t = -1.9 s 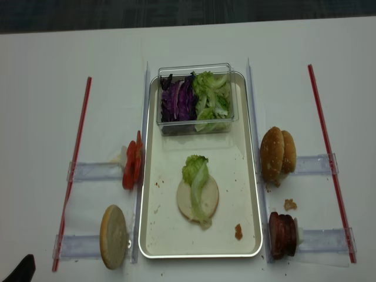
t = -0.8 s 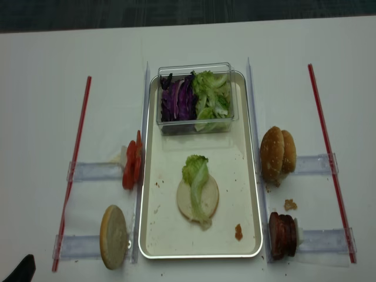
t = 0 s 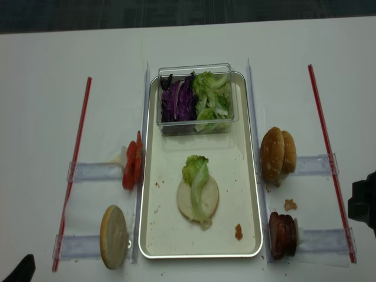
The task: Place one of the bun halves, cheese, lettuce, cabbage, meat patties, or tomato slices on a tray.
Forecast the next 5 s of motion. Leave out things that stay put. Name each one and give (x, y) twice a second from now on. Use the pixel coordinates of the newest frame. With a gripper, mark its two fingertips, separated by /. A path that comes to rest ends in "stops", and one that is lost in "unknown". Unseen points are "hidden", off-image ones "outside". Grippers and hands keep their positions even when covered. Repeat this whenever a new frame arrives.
right black gripper: outside outside outside outside (256, 226)/(288, 226) (253, 228)/(284, 228) (247, 232)/(278, 233) (248, 236)/(277, 237) (258, 237)/(276, 237) (267, 238)/(276, 238) (268, 238)/(277, 238)

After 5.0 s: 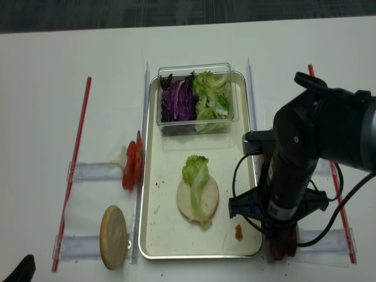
round reddish meat slice: (274, 237) (275, 237) (264, 227) (253, 218) (238, 209) (214, 203) (203, 196) (193, 189) (190, 190) (193, 189) (195, 191)
right black gripper: (269, 239)/(277, 239) (270, 239)/(278, 239) (260, 228)/(268, 228) (250, 217)/(258, 218) (235, 208)/(242, 209) (211, 202)/(217, 204) (202, 194)/(206, 197) (192, 186)/(195, 189) (190, 187)/(194, 191) (190, 186)/(194, 190) (188, 187)/(202, 196)

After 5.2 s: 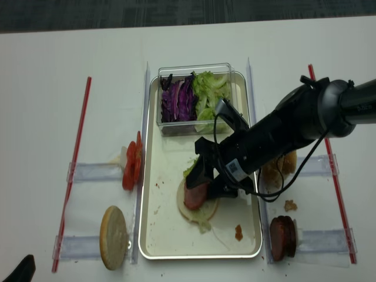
right black gripper: (186, 187)/(206, 199) (192, 183)/(211, 193) (197, 166)/(218, 174) (218, 139)/(243, 140) (246, 113)/(271, 113) (274, 88)/(300, 87) (297, 69)/(324, 68) (310, 62)/(338, 63) (333, 93)/(361, 94) outside outside

